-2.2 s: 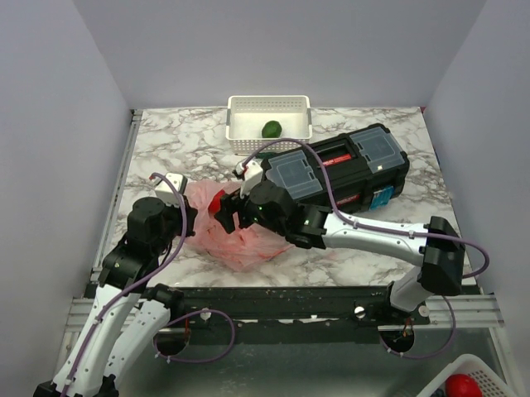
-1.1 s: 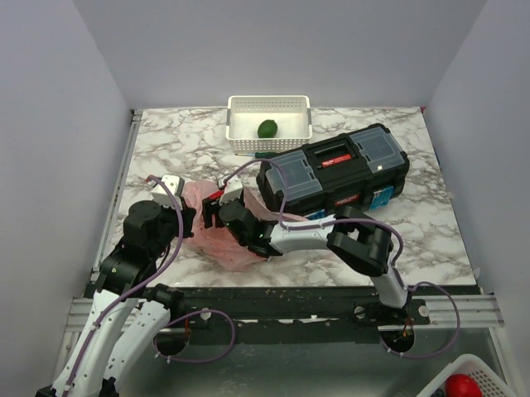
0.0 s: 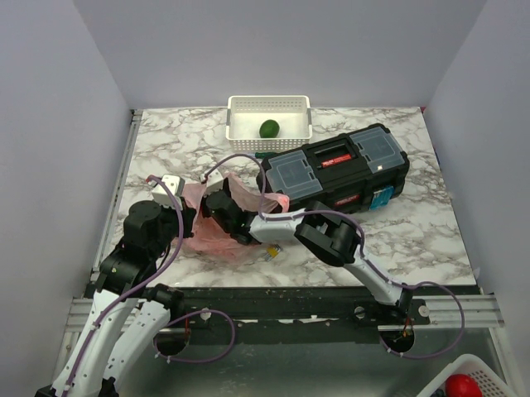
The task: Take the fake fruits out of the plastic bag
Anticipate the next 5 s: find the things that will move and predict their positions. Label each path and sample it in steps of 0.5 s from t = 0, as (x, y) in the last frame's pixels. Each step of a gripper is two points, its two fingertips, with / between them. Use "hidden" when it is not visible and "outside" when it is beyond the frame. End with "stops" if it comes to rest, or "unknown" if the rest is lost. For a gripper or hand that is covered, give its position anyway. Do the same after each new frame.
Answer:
red apple: hidden hidden hidden (211, 212) (216, 194) (224, 150) (230, 117) (236, 110) hidden (243, 128) (243, 130)
robot's right gripper: (187, 202)/(210, 191) (193, 199)/(211, 191) (202, 197)/(220, 188) (208, 218)/(225, 207) (211, 207)/(227, 194) (217, 160)/(240, 149) (221, 124)/(244, 118) (230, 114)/(251, 110) (240, 118)/(260, 114) (237, 119)/(262, 113) (240, 119)/(266, 113)

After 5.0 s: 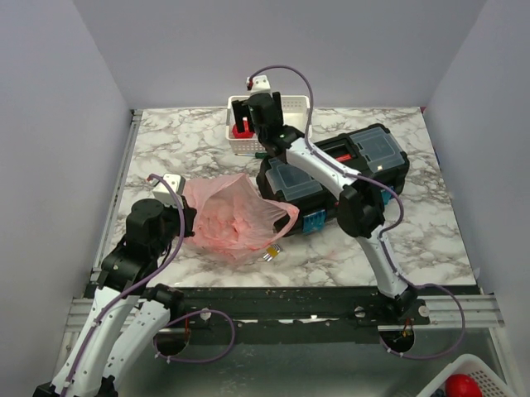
pink plastic bag: (236, 218) (236, 218) (235, 218) (241, 221) (248, 224) (256, 227) (247, 227) (241, 227) (236, 212) (233, 214) (231, 218)
robot's left gripper: (195, 209)/(196, 209) (196, 209)/(196, 209) (196, 209)/(196, 209) (211, 189)/(212, 189) (209, 209)/(210, 210) (221, 170)/(222, 170) (201, 214)/(201, 214) (203, 224)/(203, 224) (196, 221)/(196, 221) (182, 229)/(192, 227) (170, 220)/(198, 214)
robot's right gripper: (240, 119)/(266, 113) (225, 163)/(251, 150) (228, 212)/(241, 202) (228, 224)/(242, 217) (221, 230)/(244, 218) (215, 206)/(241, 195) (217, 209)/(242, 197) (208, 228)/(232, 214) (220, 181)/(247, 178) (207, 205)/(232, 192) (196, 212)/(219, 199)

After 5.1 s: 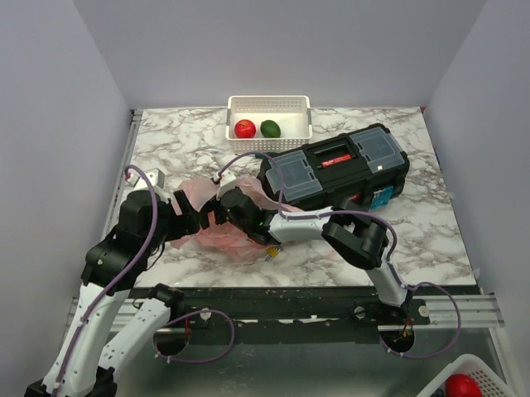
pink plastic bag: (231, 218) (229, 217) (228, 212) (226, 209) (228, 211) (229, 212) (227, 210) (226, 209) (227, 212) (230, 213) (233, 211)
robot's left gripper: (173, 220)/(199, 214) (187, 227)/(188, 227) (199, 230)/(199, 230) (200, 229)/(201, 229) (197, 228)/(197, 228) (204, 229)/(204, 229) (206, 229)/(206, 229) (198, 227)/(198, 227) (190, 227)/(190, 227) stops
robot's right gripper: (195, 213)/(218, 200) (193, 209)/(217, 198) (182, 209)/(205, 197) (197, 198)/(216, 192) (214, 194)/(234, 187) (189, 204)/(212, 191) (177, 200)/(198, 189) (192, 194)/(209, 187) (203, 202)/(219, 192) (211, 204)/(227, 194) (217, 208)/(231, 195)

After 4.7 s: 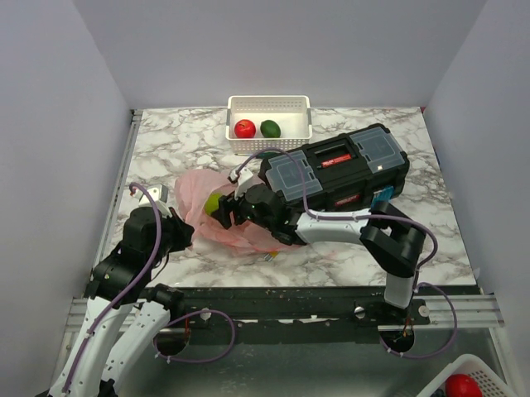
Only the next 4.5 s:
light green apple: (215, 204) (221, 191) (226, 150) (238, 124) (251, 108) (260, 116) (263, 129) (267, 134) stops
pink plastic bag: (232, 213) (234, 210) (235, 211) (212, 211) (193, 212) (182, 218) (165, 226) (155, 236) stops
robot's left gripper: (192, 227)/(192, 227) (192, 227)/(192, 227) (189, 227)/(189, 227) (155, 203)/(155, 203) (144, 203)/(168, 196) (132, 205)/(166, 198) (127, 206)/(163, 201) (133, 205)/(168, 201) (138, 196)/(174, 193) (130, 189)/(168, 186)
robot's right gripper: (214, 212)/(229, 201) (219, 201)/(234, 187) (224, 160)/(242, 148) (243, 113)/(262, 110) (247, 109)/(265, 108) (254, 116)/(272, 114) (254, 114)/(277, 112) (265, 111)/(290, 110) (309, 125)/(339, 124) (371, 148)/(402, 147)

